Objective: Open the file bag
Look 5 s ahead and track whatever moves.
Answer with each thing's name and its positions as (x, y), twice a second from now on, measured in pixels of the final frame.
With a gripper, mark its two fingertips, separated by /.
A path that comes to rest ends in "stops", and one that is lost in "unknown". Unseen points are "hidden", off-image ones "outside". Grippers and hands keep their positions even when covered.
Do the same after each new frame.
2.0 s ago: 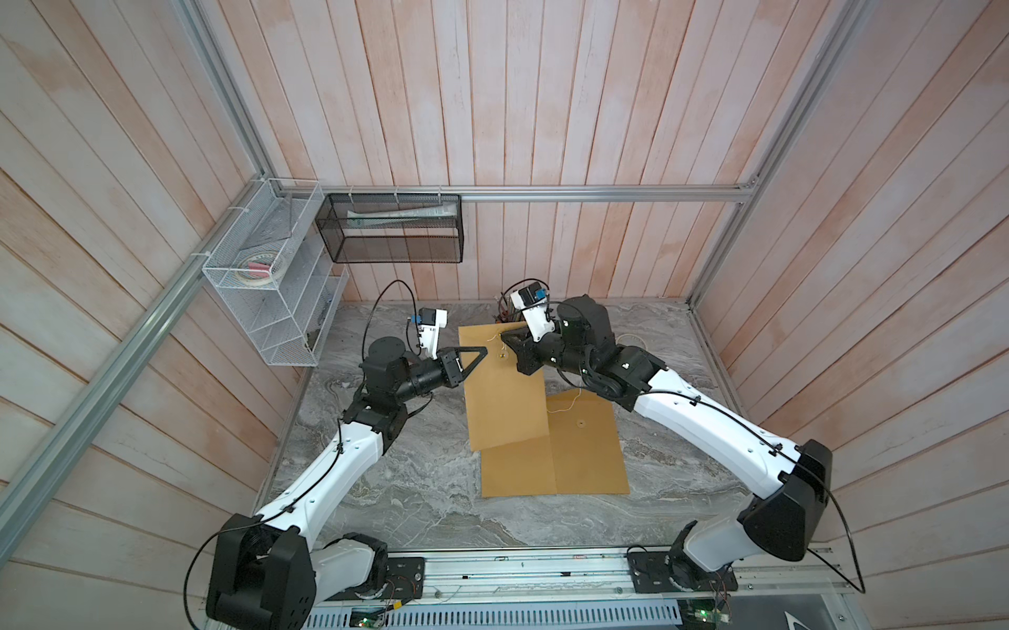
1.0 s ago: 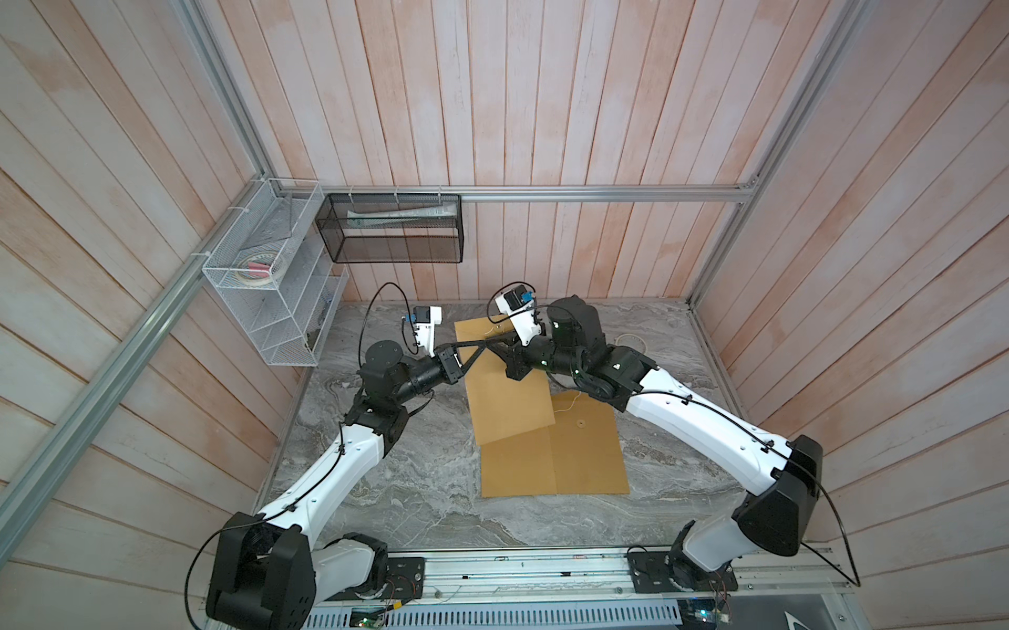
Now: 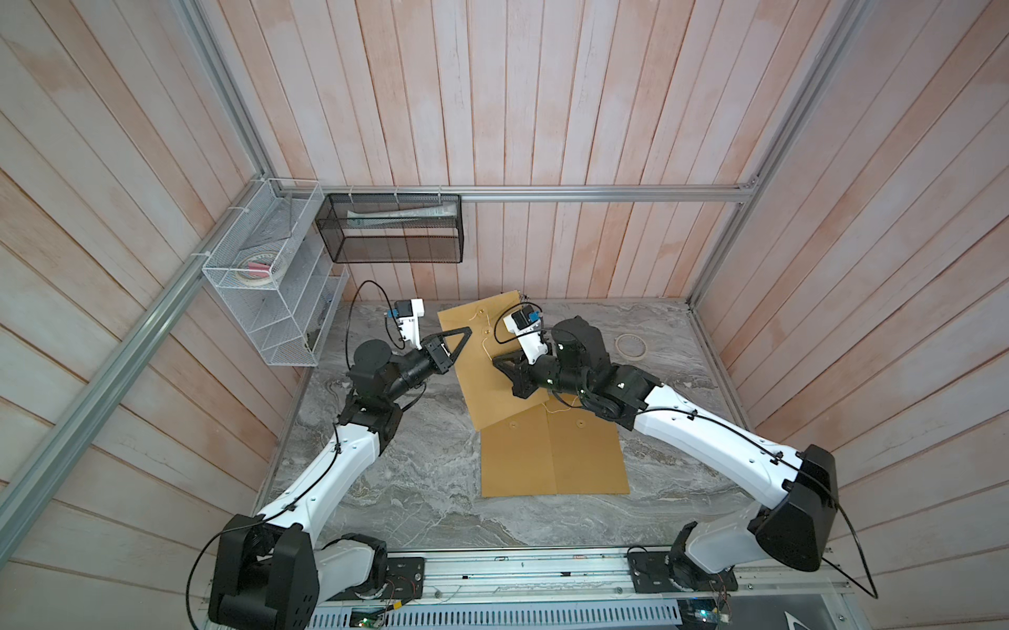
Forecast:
brown paper file bag with string closure: (497, 359) (496, 361) (494, 364) (496, 369) (500, 375) (504, 382) (509, 384) (511, 384) (512, 383) (510, 378) (502, 370)
robot's left gripper: (469, 331)/(470, 331) (468, 334)/(468, 334) (469, 335)/(469, 335) (470, 341)/(470, 341) (473, 346)/(473, 346) (482, 350)/(483, 350) (488, 351)/(488, 351) (489, 351)/(489, 351) (489, 350)/(489, 350) (487, 348)/(488, 348) (476, 340)/(476, 340)
robot's right gripper: (493, 362)/(494, 361) (507, 354)/(507, 354) (519, 348)/(520, 348) (527, 343)/(527, 343) (525, 326)/(525, 325) (516, 315)/(516, 315) (505, 313)/(505, 313) (487, 313)/(488, 313) (472, 311)/(472, 311) (470, 323)/(471, 323) (489, 339)/(489, 339)

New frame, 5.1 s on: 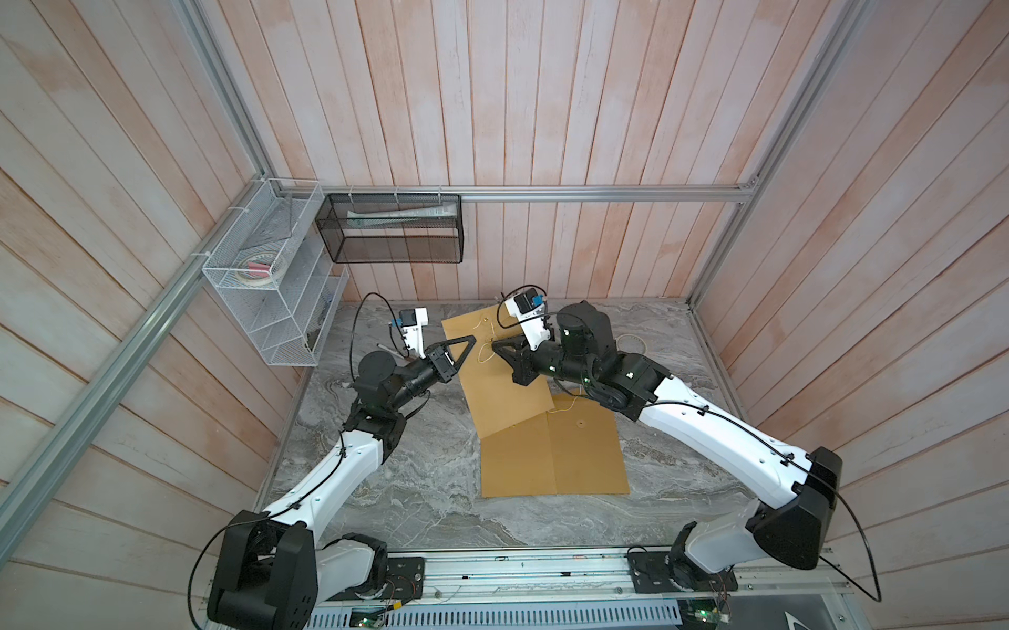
brown paper file bag with string closure: (500, 367) (497, 364) (495, 361) (494, 361) (494, 366) (495, 374) (495, 378) (499, 383) (506, 389) stops
robot's left gripper: (474, 339)/(474, 339) (470, 337)/(470, 337) (467, 334)/(468, 334) (466, 334)/(466, 334) (466, 335)/(466, 335) (470, 342)/(470, 342) (473, 348)/(473, 348) (477, 351)/(478, 351) (486, 356)/(486, 356) stops
robot's right gripper: (493, 346)/(493, 346) (508, 356)/(508, 356) (515, 359)/(516, 359) (532, 352)/(532, 351) (541, 346)/(541, 346) (548, 339)/(548, 338) (544, 327)/(544, 327) (535, 314)/(535, 314) (524, 305)/(524, 305) (508, 298)/(508, 298) (492, 295)/(492, 295)

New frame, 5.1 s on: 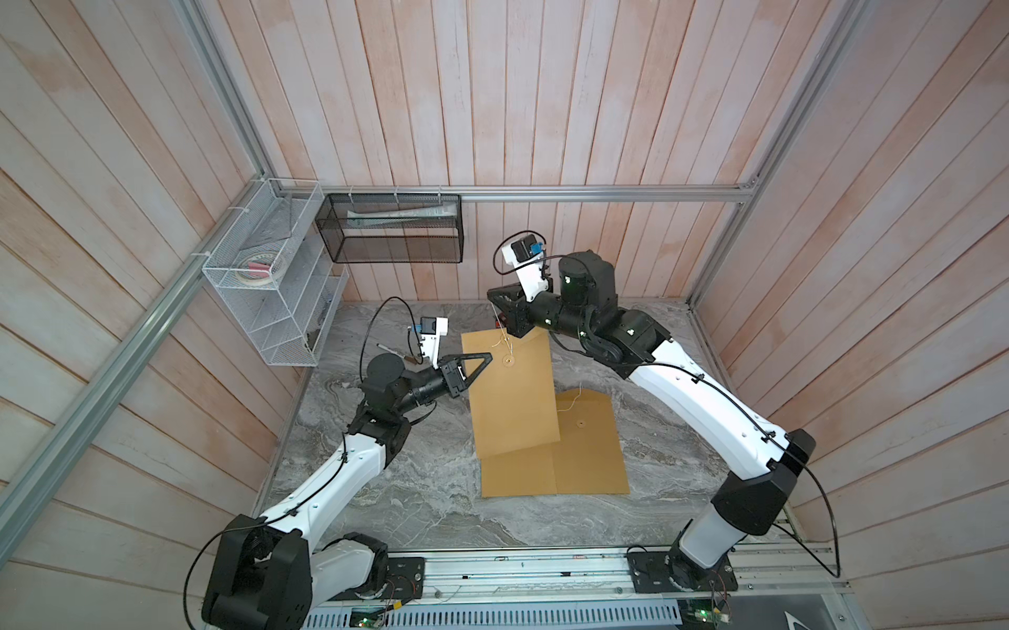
brown paper file bag with string closure: (511, 389) (511, 389) (511, 385) (509, 376) (506, 365) (499, 358) (493, 354) (490, 354) stops
robot's left gripper: (491, 357)/(491, 357) (491, 358)/(491, 358) (489, 354)/(489, 354) (487, 346)/(488, 346) (481, 337)/(481, 337) (472, 333)/(472, 333) (465, 330)/(466, 330) (462, 330)/(463, 329) (458, 328)/(459, 328) stops
robot's right gripper: (487, 295)/(488, 295) (471, 295)/(471, 294) (465, 301)/(466, 301) (477, 322)/(477, 321) (490, 338)/(491, 338) (495, 351)/(496, 351) (501, 365)/(502, 365) (512, 375)/(512, 375) stops

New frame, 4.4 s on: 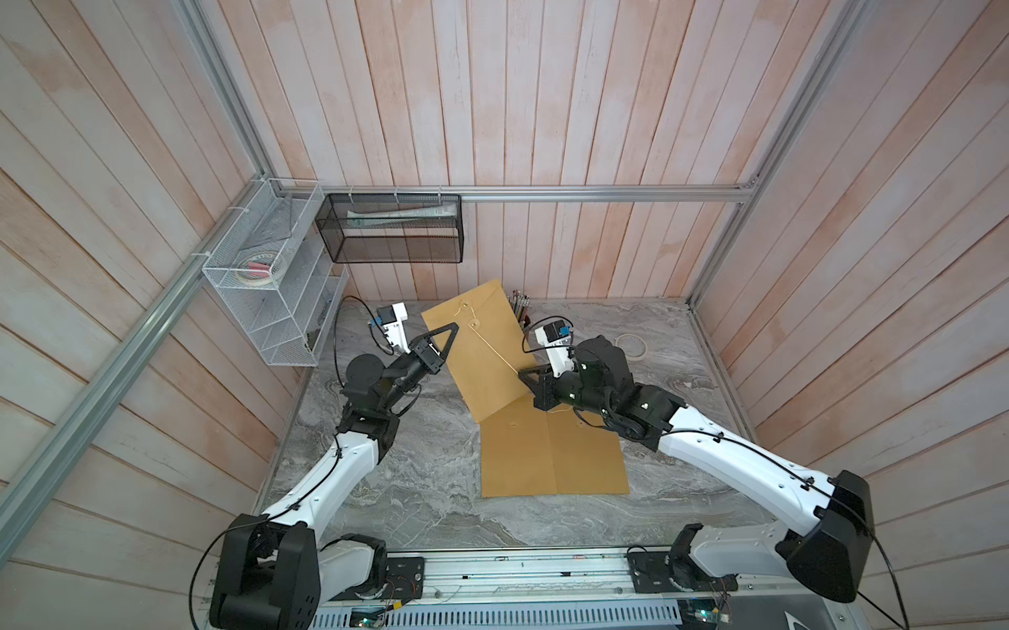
brown paper file bag with string closure: (484, 350) (484, 353) (484, 356) (485, 362) (490, 376) (495, 390) (497, 395) (495, 375) (486, 373) stops
robot's left gripper: (456, 326)/(456, 326) (453, 327)/(453, 326) (450, 326)/(451, 326) (457, 337)/(457, 337) (464, 350)/(465, 350) (476, 362)/(477, 362) (482, 366)/(482, 366) (478, 346)/(478, 346) (473, 343)/(473, 343) stops
robot's right gripper: (520, 374)/(520, 374) (516, 379)/(516, 379) (545, 366)/(546, 366) (561, 353)/(562, 353) (568, 331)/(568, 331) (564, 307)/(565, 307) (550, 298)/(550, 297) (540, 345)/(550, 340) (537, 362)/(549, 354) (532, 370)/(543, 361) (521, 386)/(532, 377)

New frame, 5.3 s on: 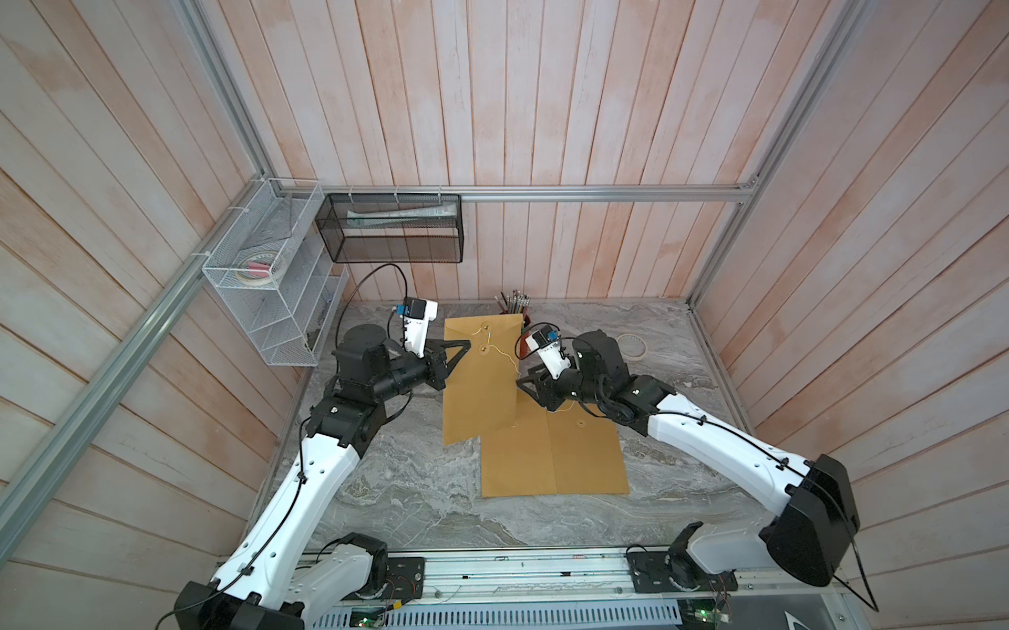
robot's right gripper: (517, 383)/(528, 373) (516, 380)/(526, 371) (515, 372)/(521, 367) (519, 364)/(520, 364) (524, 349)/(524, 349) (510, 365)/(517, 358) (501, 368)/(508, 361) (500, 358)/(500, 358) (499, 340)/(499, 340) (490, 330)/(490, 330) (475, 343)/(476, 342)

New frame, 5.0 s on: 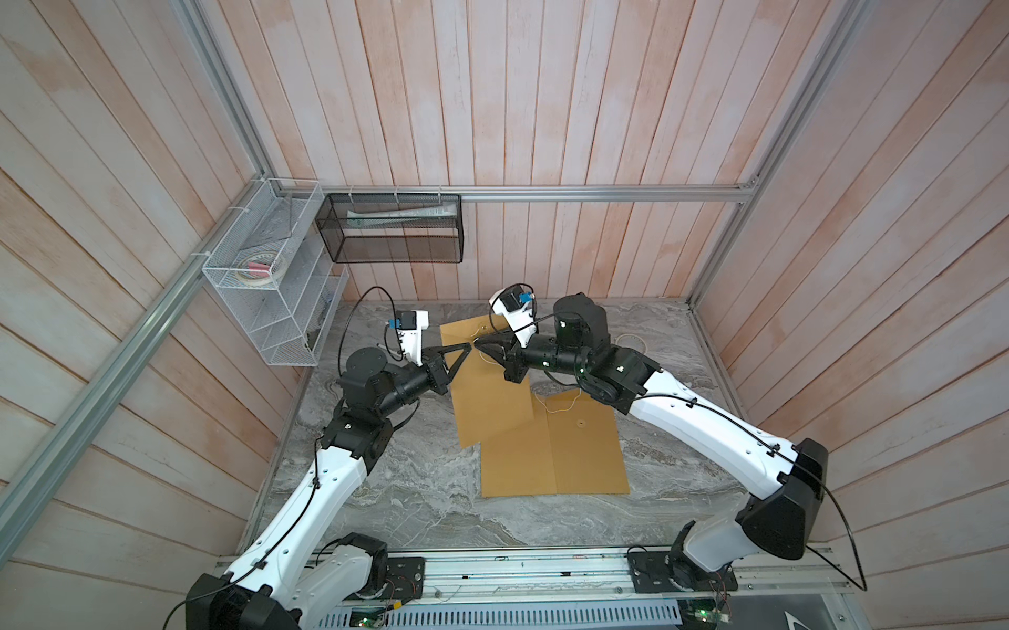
brown paper file bag with string closure: (487, 375) (489, 359) (480, 353) (474, 351) (472, 350) (476, 355) (477, 361) (483, 370) (491, 383) (500, 390) (508, 397)
robot's left gripper: (469, 347)/(469, 347) (467, 332)/(468, 332) (457, 328)/(457, 328) (450, 328)/(450, 328) (446, 327)/(446, 327) (450, 332)/(450, 332) (452, 336)/(452, 336) (459, 343)/(460, 344) (470, 355)/(470, 355) (482, 363)/(482, 363) (486, 369)/(486, 369)
robot's right gripper: (475, 343)/(475, 343) (474, 353)/(474, 353) (476, 362)/(476, 362) (484, 368)/(484, 367) (508, 358)/(508, 357) (518, 352)/(520, 351) (546, 356)/(554, 352) (547, 352)/(560, 344) (534, 350)/(546, 342) (526, 349)/(535, 341) (522, 349)/(530, 340)

